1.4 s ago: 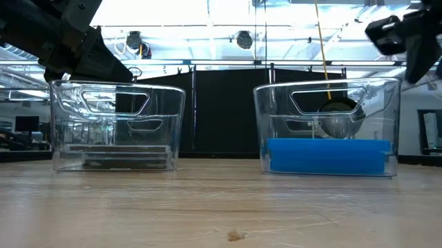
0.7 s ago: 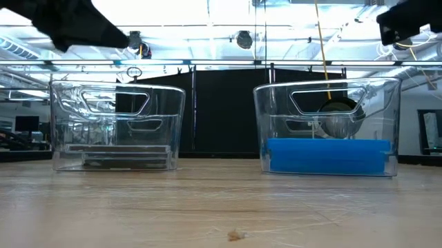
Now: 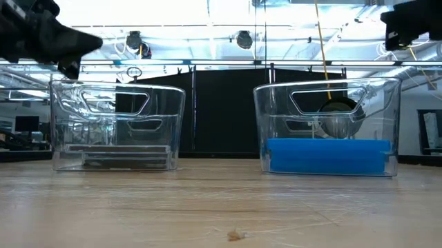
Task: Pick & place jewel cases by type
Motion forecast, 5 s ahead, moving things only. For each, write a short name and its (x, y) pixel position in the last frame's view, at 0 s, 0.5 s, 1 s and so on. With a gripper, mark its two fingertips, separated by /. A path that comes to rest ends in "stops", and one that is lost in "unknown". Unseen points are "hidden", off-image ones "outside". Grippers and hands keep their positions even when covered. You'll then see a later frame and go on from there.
robot's left gripper: (105, 34)/(105, 34) (97, 48)/(97, 48) (94, 51)/(94, 51) (96, 55)/(95, 53) stops
robot's right gripper: (395, 11)/(385, 17) (375, 33)/(369, 36) (373, 33)/(364, 38) (348, 58)/(343, 62) (343, 61)/(340, 65) stops

